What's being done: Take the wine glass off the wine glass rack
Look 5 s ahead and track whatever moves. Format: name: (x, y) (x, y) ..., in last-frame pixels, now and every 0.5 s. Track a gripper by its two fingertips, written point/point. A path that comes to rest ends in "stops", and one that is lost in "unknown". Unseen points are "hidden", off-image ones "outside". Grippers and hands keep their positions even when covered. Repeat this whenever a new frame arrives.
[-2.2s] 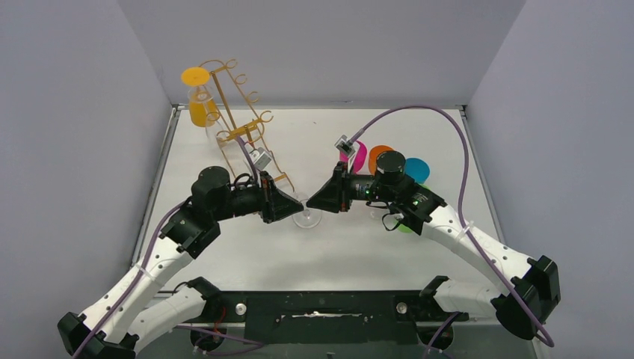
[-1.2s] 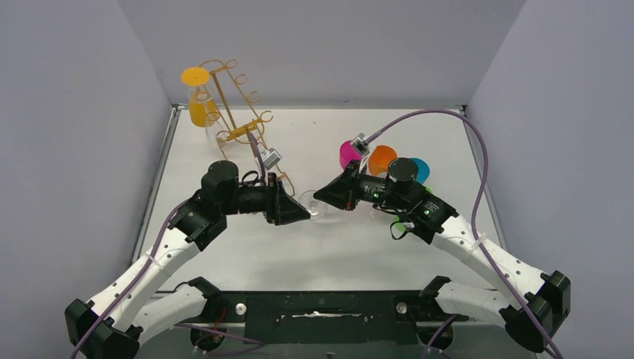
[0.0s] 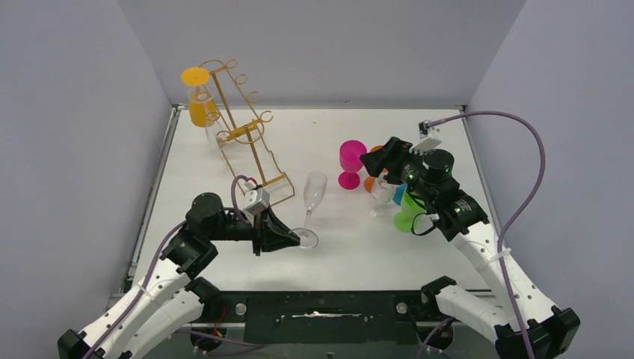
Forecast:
clear champagne flute: (312, 205) (317, 209) (318, 211) (316, 212) (314, 213) (313, 214) (313, 214) (312, 218) (319, 214) (330, 207) (341, 200)
robot's left gripper: (301, 241)/(301, 241) (299, 252)/(299, 252) (299, 254)/(299, 254) (298, 257)/(298, 257) (290, 253)/(290, 253) (284, 250)/(284, 250) (282, 247)/(282, 248) (280, 240)/(280, 252) (278, 235)/(279, 255) (277, 229)/(279, 250) (242, 190)/(266, 204)
robot's right gripper: (363, 156)/(381, 161) (357, 165)/(368, 170) (337, 174)/(345, 177) (328, 181)/(332, 182) (326, 187)/(328, 186) (324, 189)/(325, 188) (325, 188)/(325, 188) (324, 192)/(324, 191) (326, 198)/(327, 198) (334, 194)/(335, 194) (338, 192)/(339, 192)

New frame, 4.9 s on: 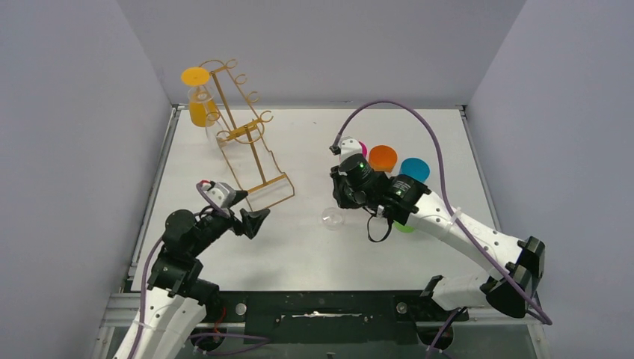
clear champagne flute: (340, 201) (350, 192) (355, 186) stops
robot's left gripper: (249, 193)/(269, 208) (225, 186)/(253, 191) (227, 193)/(255, 195) (226, 194)/(254, 196) (224, 195)/(253, 196) (223, 195)/(252, 194) (220, 193)/(249, 191) (218, 197)/(247, 193) (218, 197)/(247, 193) (220, 197)/(248, 192) (222, 217)/(245, 202)
robot's right gripper: (336, 194)/(337, 193) (345, 184)/(346, 183) (351, 179)/(352, 179) (349, 178)/(350, 178) (348, 176)/(349, 175) (347, 178)/(351, 177) (344, 177)/(354, 175) (345, 177)/(349, 176) (346, 176)/(348, 175) (342, 171)/(354, 168) (349, 170)/(378, 169)

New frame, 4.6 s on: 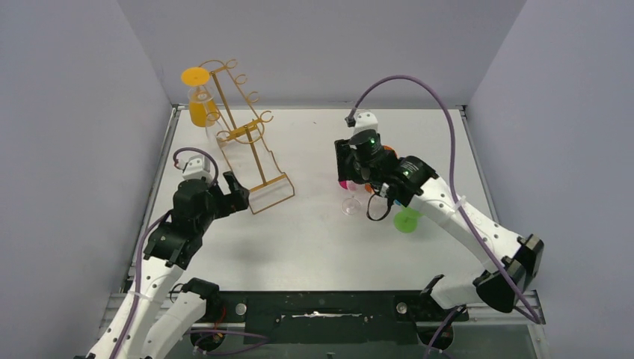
robot's left gripper: (220, 199)/(247, 191) (215, 218)/(236, 200) (201, 217)/(218, 193) (162, 183)/(176, 155) (171, 131)/(175, 110) (182, 122)/(183, 103) (181, 103)/(183, 86) (189, 105)/(192, 94) (197, 101)/(199, 95) (191, 101)/(193, 93) (193, 96)/(194, 94)
robot's right gripper: (341, 167)/(358, 163) (354, 168)/(382, 168) (366, 163)/(395, 168) (377, 164)/(406, 169) (396, 163)/(429, 170) (432, 142)/(459, 156) (421, 149)/(446, 158) (419, 151)/(443, 161) (418, 152)/(441, 162) (415, 155)/(438, 166) (414, 157)/(437, 168)

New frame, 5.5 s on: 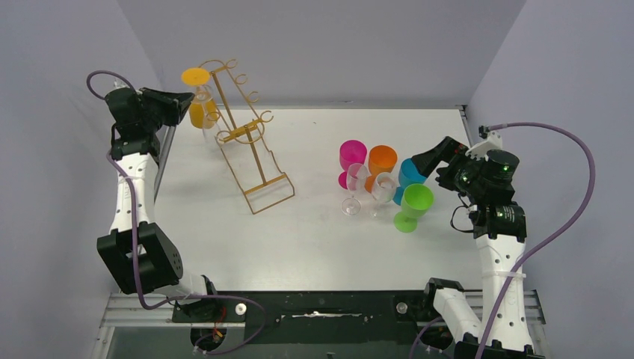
clear champagne flute: (207, 120) (204, 113) (203, 116) (197, 130) (191, 144) (191, 165) (219, 198) (251, 211) (276, 219) (291, 212) (296, 209)
robot's left gripper: (192, 94)/(192, 94) (183, 88)/(183, 88) (183, 93)/(183, 93) (180, 96)/(180, 95) (167, 99)/(167, 98) (180, 141)/(180, 141) (220, 175)/(220, 175) (256, 198)/(256, 198) (274, 209)/(274, 209) (291, 204)/(291, 204) (294, 199)/(295, 199)
robot's right gripper: (414, 158)/(436, 169) (414, 158)/(436, 169) (413, 158)/(435, 169) (413, 158)/(434, 170) (413, 158)/(434, 170) (410, 156)/(429, 169) (406, 152)/(422, 164) (369, 159)/(384, 167) (330, 179)/(347, 179) (309, 198)/(322, 193) (305, 204)/(310, 201)

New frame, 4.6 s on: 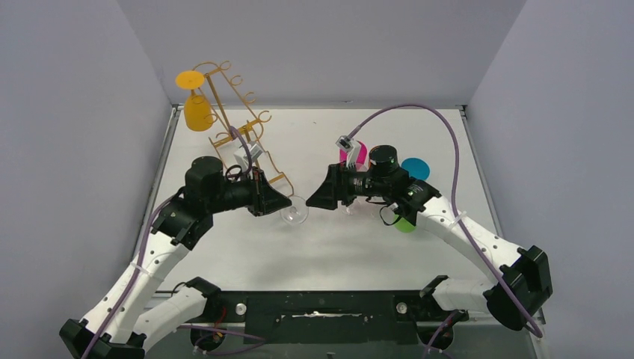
clear champagne flute: (294, 210) (297, 210) (299, 211) (299, 208) (299, 203) (298, 197) (305, 207) (313, 217) (311, 211) stops
robot's left gripper: (292, 201)/(292, 201) (296, 200)/(296, 200) (296, 201)/(296, 201) (296, 211)/(301, 214) (303, 210)/(306, 210) (303, 209)/(303, 209) (294, 237)/(294, 238) (293, 257)/(293, 257) (288, 253)/(288, 253) stops
robot's right gripper: (307, 203)/(317, 198) (304, 203)/(307, 201) (301, 200)/(301, 200) (306, 192)/(306, 192) (305, 192)/(305, 192) (306, 191)/(308, 189) (330, 171)/(345, 167) (339, 173)/(352, 173) (321, 182)/(329, 182) (327, 179)/(333, 179) (325, 179)/(327, 178)

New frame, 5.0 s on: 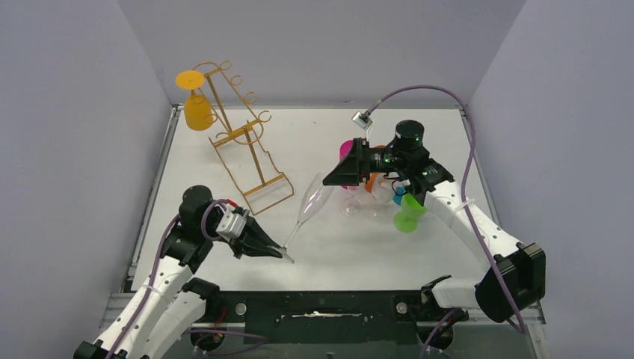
clear champagne flute: (308, 211) (307, 207) (307, 206) (307, 212) (308, 214) (317, 198) (320, 204) (338, 206) (357, 209) (382, 210) (384, 209)
robot's left gripper: (284, 254)/(284, 254) (280, 247)/(279, 247) (277, 242)/(277, 242) (278, 235)/(274, 249) (278, 232)/(274, 253) (276, 231)/(274, 253) (271, 217)/(274, 244) (259, 194)/(271, 219) (243, 183)/(263, 199) (228, 178)/(253, 190) (226, 178)/(251, 189)
robot's right gripper: (323, 182)/(325, 181) (321, 188)/(322, 185) (325, 183)/(325, 182) (324, 190)/(324, 190) (325, 192)/(326, 192) (332, 185)/(332, 185) (322, 200)/(323, 199) (335, 202)/(336, 202) (350, 211)/(352, 211) (378, 207)/(379, 207) (376, 203)/(377, 203)

